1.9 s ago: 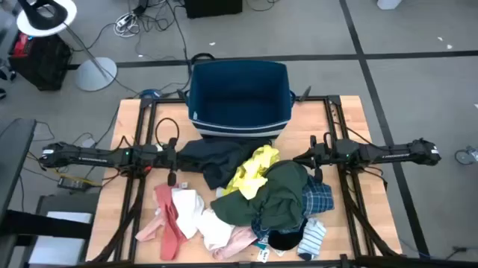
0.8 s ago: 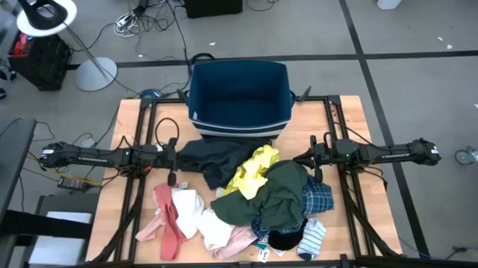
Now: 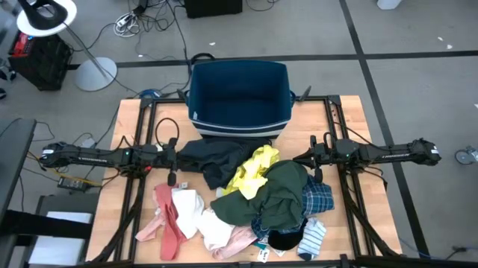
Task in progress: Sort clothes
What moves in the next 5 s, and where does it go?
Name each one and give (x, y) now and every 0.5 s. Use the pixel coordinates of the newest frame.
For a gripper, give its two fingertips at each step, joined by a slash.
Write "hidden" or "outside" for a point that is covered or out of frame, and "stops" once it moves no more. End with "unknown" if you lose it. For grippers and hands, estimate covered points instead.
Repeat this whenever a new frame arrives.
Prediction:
robot's right gripper: (293, 161)/(293, 159) (293, 161)/(293, 159) (293, 161)/(293, 159) (293, 161)/(293, 159) (293, 161)/(293, 159) (293, 161)/(293, 159) (293, 161)/(293, 159) (293, 160)/(293, 159) (297, 154)/(297, 154) (294, 147)/(294, 147) (275, 147)/(275, 144)

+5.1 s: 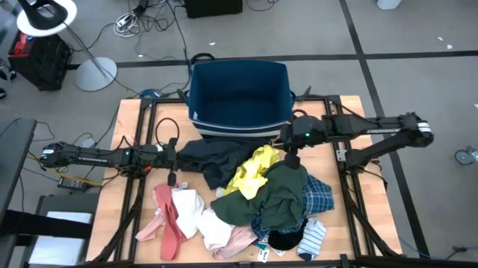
yellow garment: (251, 172) (251, 172) (251, 172) (250, 171) (250, 158) (251, 119) (255, 83) (252, 90) (234, 109) stops
robot's right gripper: (272, 148)/(273, 144) (265, 159)/(265, 148) (258, 166)/(258, 157) (257, 155)/(257, 155) (254, 128)/(254, 128) (254, 63)/(254, 62) outside (239, 54)/(239, 54) (246, 92)/(246, 91) (244, 100)/(247, 96) (255, 98)/(260, 91)

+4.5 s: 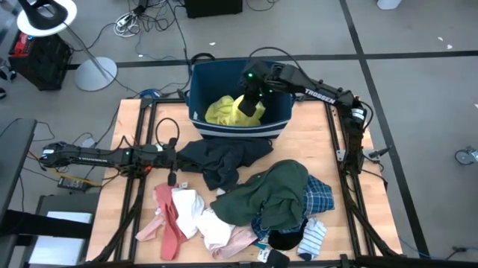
dark navy garment: (223, 159) (223, 159) (223, 159) (223, 159) (223, 159) (223, 159) (223, 159) (224, 156) (230, 141) (231, 105) (239, 93)
robot's left gripper: (194, 162)/(194, 163) (194, 162)/(194, 163) (194, 162)/(194, 162) (195, 158)/(195, 158) (190, 155)/(190, 156) (185, 158)/(185, 159) (185, 158)/(185, 159) (185, 157)/(185, 157) stops
robot's right gripper: (244, 100)/(247, 96) (255, 98)/(260, 91) (277, 105)/(281, 98) (283, 131)/(287, 121) (250, 156)/(252, 145) (227, 165)/(227, 155) (226, 161)/(226, 158) (229, 150)/(229, 150) (231, 109)/(231, 109) (239, 37)/(239, 37) outside

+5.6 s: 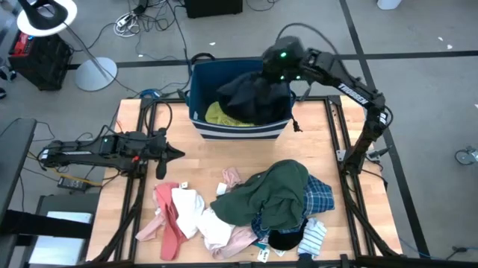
dark navy garment: (255, 98) (248, 107) stops
white cloth: (188, 211) (188, 211) (188, 211) (188, 211) (188, 211) (188, 211) (188, 211) (188, 211) (188, 211) (188, 211) (194, 200)
robot's left gripper: (185, 154)/(185, 155) (185, 154)/(185, 155) (185, 154)/(185, 155) (186, 154)/(186, 154) (187, 153)/(187, 153) (184, 157)/(184, 157) (187, 168)/(187, 169) (191, 165)/(192, 172) (184, 177)/(184, 184) (184, 184)/(184, 192) (188, 188)/(189, 195)
robot's right gripper: (255, 76)/(255, 76) (244, 116)/(244, 116) (242, 127)/(243, 125) (242, 111)/(245, 106) (257, 103)/(260, 97) (276, 127)/(278, 120) (287, 161)/(291, 154) (287, 165)/(291, 159) (280, 177)/(282, 171) (275, 175)/(275, 169) (275, 179)/(275, 173)

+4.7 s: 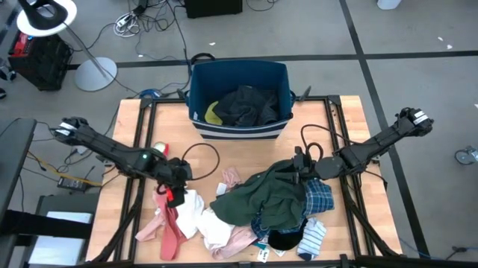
white cloth: (188, 211) (198, 193) (208, 175) (217, 158) (221, 113) (229, 103) (238, 113) stops
coral red cloth: (170, 221) (176, 213) (182, 206) (189, 198) stops
light pink sock: (155, 218) (160, 213) (165, 209) (170, 204) stops
robot's left gripper: (186, 185)/(187, 192) (188, 192)/(188, 194) (190, 184)/(190, 184) (199, 146)/(199, 146) (207, 86)/(207, 86) (228, 74)/(229, 75) (221, 90)/(223, 95) (198, 120)/(201, 126) (187, 154)/(189, 159) (187, 166)/(188, 170) (189, 173)/(189, 173)
robot's right gripper: (275, 177)/(275, 172) (275, 179)/(275, 173) (274, 178)/(274, 172) (273, 173)/(273, 167) (270, 165)/(270, 159) stops

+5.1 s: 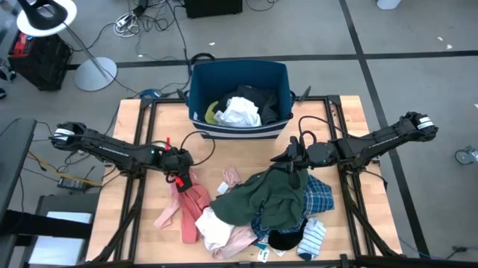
coral red cloth: (190, 202) (198, 162) (197, 148) (190, 156) (190, 160) (190, 161) (192, 163) (195, 166) (196, 168) stops
light blue striped sock: hidden (207, 144) (205, 137) (196, 149) (194, 155) (194, 156) (199, 154) (208, 152) (212, 152) stops
robot's left gripper: (190, 172)/(190, 172) (199, 145)/(199, 145) (197, 125)/(197, 125) (187, 141)/(188, 142) (187, 147)/(187, 148) (187, 147)/(187, 148) (187, 147)/(187, 148) (190, 145)/(191, 148) (190, 155)/(191, 158) (196, 156)/(198, 162) (196, 153)/(197, 159)
robot's right gripper: (270, 166)/(271, 161) (270, 166)/(271, 161) (270, 164)/(270, 158) (270, 165)/(270, 159) (270, 165)/(270, 159) (270, 165)/(270, 159) (270, 165)/(270, 159) (247, 166)/(247, 161) (233, 176)/(232, 171) stops

